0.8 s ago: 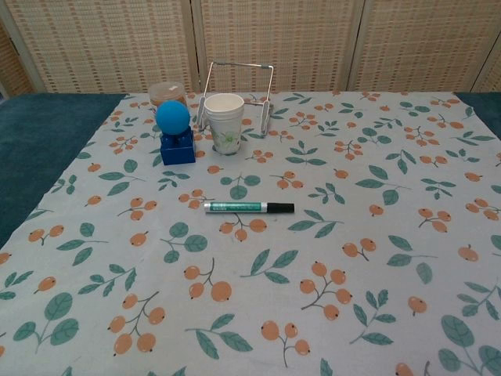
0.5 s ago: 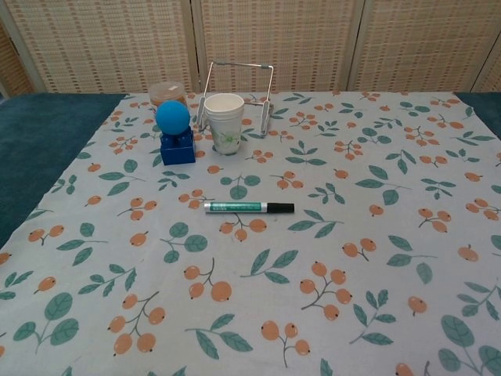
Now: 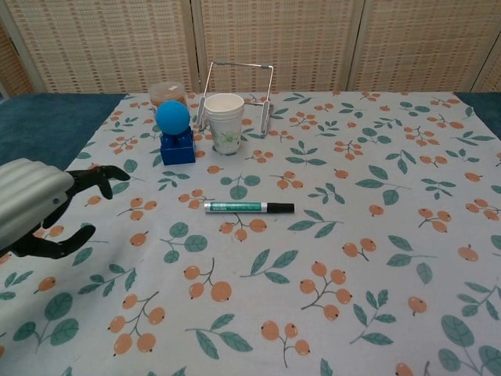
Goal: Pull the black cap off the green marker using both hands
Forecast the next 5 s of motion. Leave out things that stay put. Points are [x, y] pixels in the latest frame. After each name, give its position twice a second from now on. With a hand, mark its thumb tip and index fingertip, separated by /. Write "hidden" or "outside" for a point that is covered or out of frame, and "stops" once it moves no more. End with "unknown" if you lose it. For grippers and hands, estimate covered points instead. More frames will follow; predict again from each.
green marker: [240, 208] [240, 208] [240, 208] [240, 208] [239, 209] [245, 199] [242, 188] [238, 185] stops
black marker cap: [280, 208] [280, 208] [280, 208] [280, 208] [280, 214] [289, 202] [287, 188] stops
left robot hand: [92, 228]/[109, 197] [200, 227]/[213, 195] [222, 215]/[237, 193] [222, 214]/[236, 200] [227, 216]/[238, 203] [234, 206]/[244, 193] [231, 195]/[239, 182] [227, 192]/[236, 179] stops
right robot hand: outside outside outside outside outside [434, 209]/[409, 147] [362, 213]/[347, 171] [300, 205]/[292, 179] [280, 194]/[276, 175] [279, 194]/[278, 179] [279, 194]/[280, 181]

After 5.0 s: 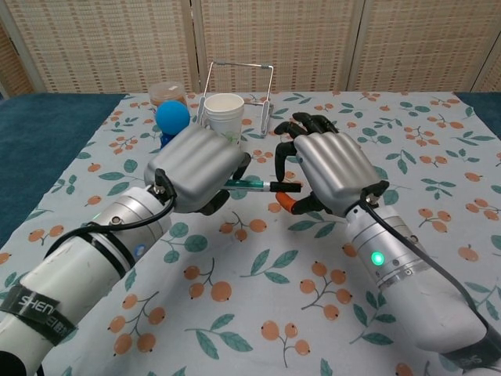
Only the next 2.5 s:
green marker: [239, 185] [239, 178] [211, 180] [179, 183] [171, 193] [171, 193]
black marker cap: [286, 187] [290, 179] [304, 187] [314, 197] [312, 201] [312, 201]
left robot hand: [227, 192]/[236, 179] [225, 184]/[234, 172] [196, 185]/[206, 173] [164, 189]/[173, 178] [153, 206]/[167, 171] [92, 159]/[74, 126]
right robot hand: [279, 194]/[280, 181] [283, 186]/[285, 172] [298, 195]/[299, 181] [310, 206]/[308, 191] [312, 201]/[319, 164] [476, 179]/[481, 119]

